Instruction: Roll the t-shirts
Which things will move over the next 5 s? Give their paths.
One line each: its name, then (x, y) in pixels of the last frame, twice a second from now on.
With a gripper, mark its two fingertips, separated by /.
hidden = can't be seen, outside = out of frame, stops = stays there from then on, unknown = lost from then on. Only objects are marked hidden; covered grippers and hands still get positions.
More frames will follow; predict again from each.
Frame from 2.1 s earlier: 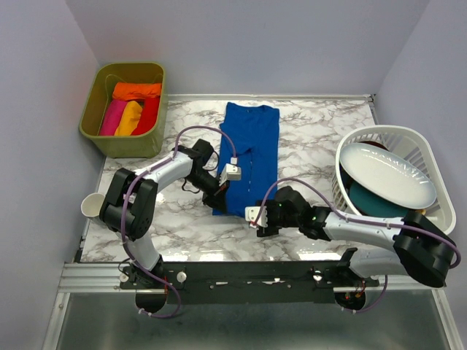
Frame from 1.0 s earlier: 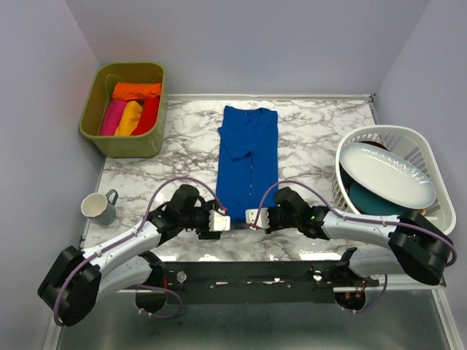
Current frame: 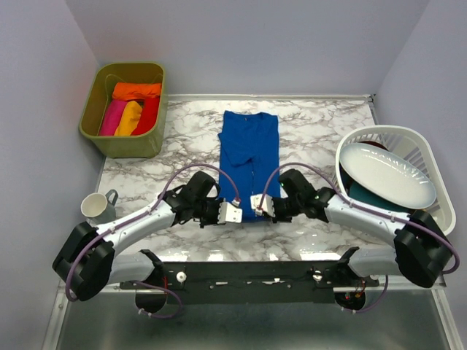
robot's left gripper: (224, 221)/(224, 221) (224, 224)/(224, 224) (221, 222)/(221, 222) (222, 213)/(222, 213) (207, 203)/(207, 209) (224, 204)/(222, 221) (230, 205)/(228, 219) (230, 208)/(228, 223) (234, 207)/(234, 209) (234, 217)/(234, 217) (232, 219)/(232, 219)
robot's right gripper: (267, 218)/(267, 218) (271, 229)/(271, 229) (270, 224)/(270, 224) (268, 215)/(268, 215) (268, 214)/(268, 214) (268, 214)/(268, 214) (267, 213)/(267, 213) (267, 212)/(267, 212) (267, 212)/(267, 212) (272, 202)/(274, 201) (279, 214)/(279, 200)

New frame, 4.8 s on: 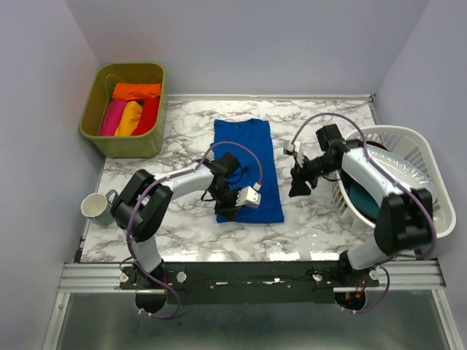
robot's left gripper: (233, 220)/(233, 220) (231, 220)/(231, 220) (230, 218)/(230, 218) (221, 203)/(221, 222) (224, 203)/(226, 226) (222, 205)/(224, 223) (224, 214)/(224, 214) (226, 217)/(226, 217) (223, 220)/(223, 220) (222, 211)/(222, 212) (222, 194)/(224, 211)
robot's right gripper: (289, 195)/(291, 185) (267, 221)/(264, 205) (262, 225)/(258, 209) (262, 211)/(262, 211) (263, 214)/(263, 213) (263, 214)/(263, 214) (262, 213)/(262, 213) (268, 216)/(268, 216) (266, 221)/(266, 221) (266, 216)/(266, 216) (266, 215)/(266, 215)

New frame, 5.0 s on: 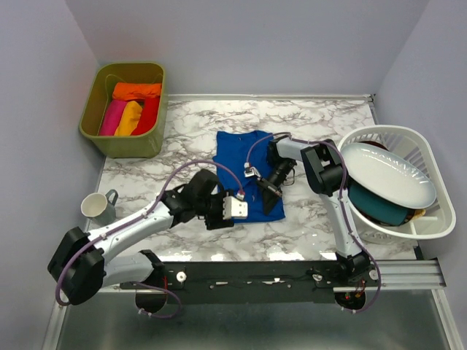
robot's left gripper: (228, 206)/(228, 223) (229, 210)/(229, 228) (228, 223)/(228, 224) (230, 227)/(230, 227) (234, 221)/(234, 221) (235, 219)/(235, 219) (231, 213)/(231, 213) (226, 202)/(227, 226) (229, 207)/(230, 223) (230, 216)/(230, 216) (225, 216)/(225, 216)
robot's right gripper: (265, 214)/(265, 214) (265, 213)/(265, 213) (265, 213)/(265, 213) (270, 201)/(274, 196) (279, 227)/(279, 201) (267, 227)/(264, 202) (265, 212)/(264, 209) (263, 208)/(263, 208) (264, 210)/(264, 209) (266, 214)/(266, 213) (264, 215)/(264, 215)

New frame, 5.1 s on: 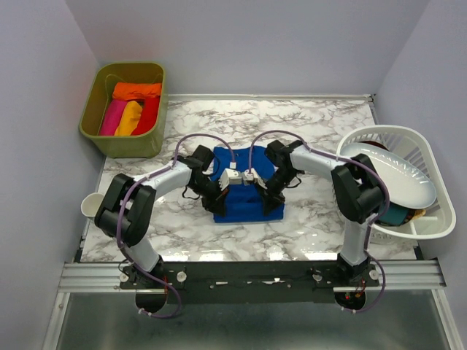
blue t-shirt: (247, 185) (247, 187) (246, 186) (246, 186) (245, 186) (245, 186) (244, 187) (241, 191) (240, 194) stops
robot's left gripper: (225, 216)/(225, 216) (223, 216)/(224, 217) (196, 205)/(199, 209) (221, 191)/(222, 214) (226, 217)/(223, 237) (223, 212)/(221, 231) (227, 219)/(226, 223) (226, 225)/(226, 225) (229, 227)/(229, 227) (228, 224)/(228, 224) (222, 212)/(222, 227)
robot's right gripper: (263, 214)/(263, 213) (264, 216)/(263, 215) (262, 215)/(262, 214) (262, 214)/(263, 214) (262, 215)/(262, 215) (262, 215)/(262, 215) (262, 215)/(262, 215) (264, 201)/(268, 194) (275, 231)/(272, 206) (264, 229)/(256, 206) (256, 211)/(256, 210)

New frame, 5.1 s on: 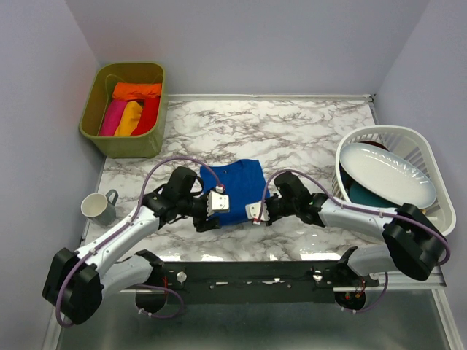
blue t-shirt: (236, 194) (236, 194) (237, 198) (239, 204) (237, 205) (235, 204) (243, 208) (252, 211) (254, 209) (258, 207) (259, 207)
robot's left gripper: (221, 210)/(222, 227) (222, 213)/(224, 226) (221, 217)/(221, 217) (217, 223)/(217, 223) (212, 224)/(212, 224) (189, 210)/(191, 213) (201, 204)/(201, 222) (225, 216)/(222, 235) (234, 225)/(230, 241) (235, 225)/(234, 227) (236, 226)/(236, 226)
robot's right gripper: (256, 210)/(255, 210) (257, 212)/(256, 211) (257, 213)/(257, 213) (257, 223)/(257, 222) (251, 222)/(251, 222) (248, 220)/(248, 219) (255, 223)/(255, 223) (265, 226)/(265, 225) (267, 224)/(267, 224) (267, 223)/(268, 223) (280, 197)/(287, 178)

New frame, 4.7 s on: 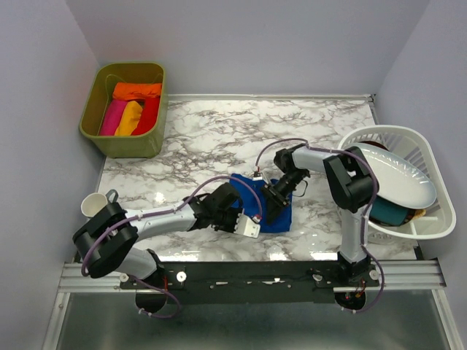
blue t-shirt: (260, 206) (258, 208) (255, 208) (253, 208) (258, 206) (262, 206) (267, 208) (269, 209) (271, 209) (264, 217) (259, 221)
robot's left gripper: (235, 224)/(235, 224) (237, 225)/(237, 225) (235, 223)/(235, 223) (233, 218)/(233, 218) (237, 205)/(237, 205) (241, 200)/(241, 200) (234, 185)/(236, 191) (243, 205)/(241, 222) (253, 206)/(249, 221) (256, 211)/(256, 211) (243, 215)/(243, 215)
robot's right gripper: (267, 223)/(271, 220) (286, 203)/(293, 179) (278, 236)/(273, 210) (270, 222)/(270, 222) (274, 214)/(274, 214) (278, 214)/(278, 214) (282, 211)/(282, 211) (283, 215)/(283, 215) (283, 215)/(283, 215) (281, 209)/(286, 210) (294, 194)/(299, 172)

